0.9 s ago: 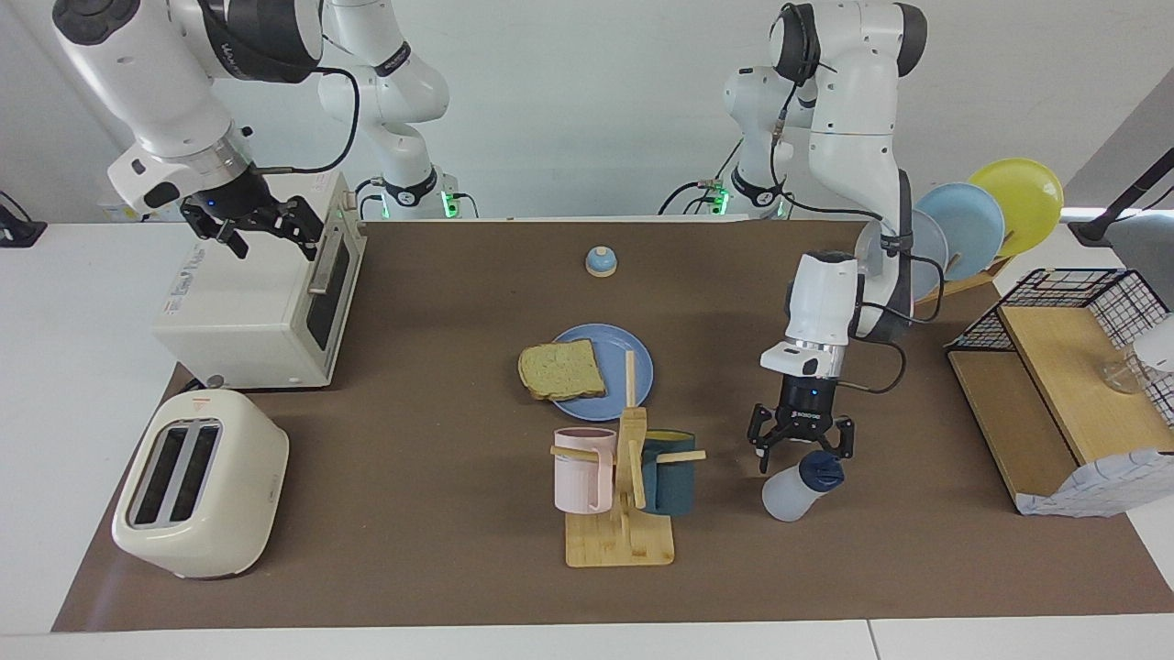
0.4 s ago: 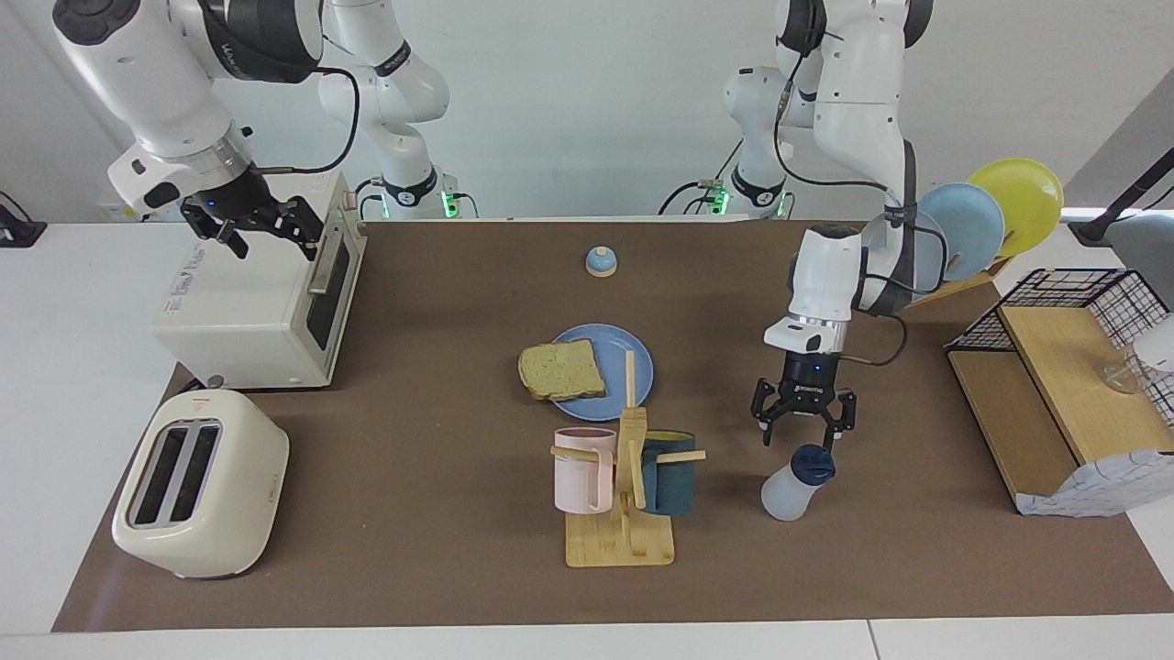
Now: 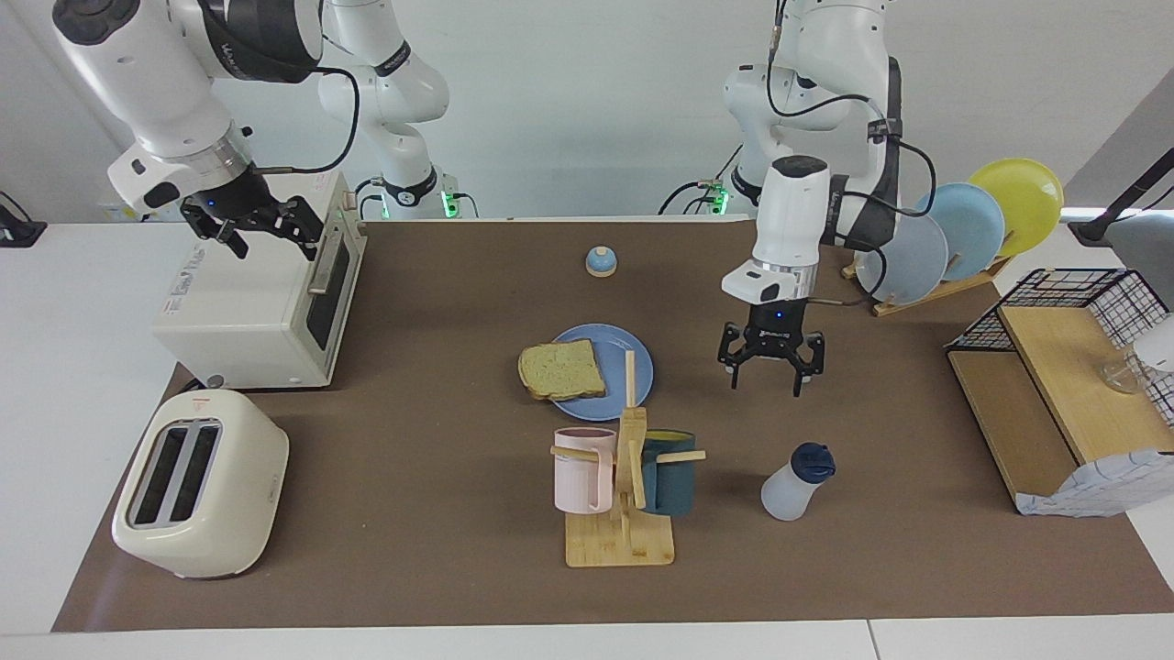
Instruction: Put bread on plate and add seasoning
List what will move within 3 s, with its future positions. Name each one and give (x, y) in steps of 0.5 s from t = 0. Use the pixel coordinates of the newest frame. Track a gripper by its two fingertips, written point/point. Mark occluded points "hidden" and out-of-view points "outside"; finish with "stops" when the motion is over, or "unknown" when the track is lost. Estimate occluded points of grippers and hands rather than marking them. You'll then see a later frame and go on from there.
robot's left gripper: (737, 385)/(794, 391) (750, 328)/(812, 332) (872, 270)/(939, 279) (916, 254)/(984, 260) (920, 257)/(979, 249) (899, 240)/(956, 236) (910, 251)/(971, 249)

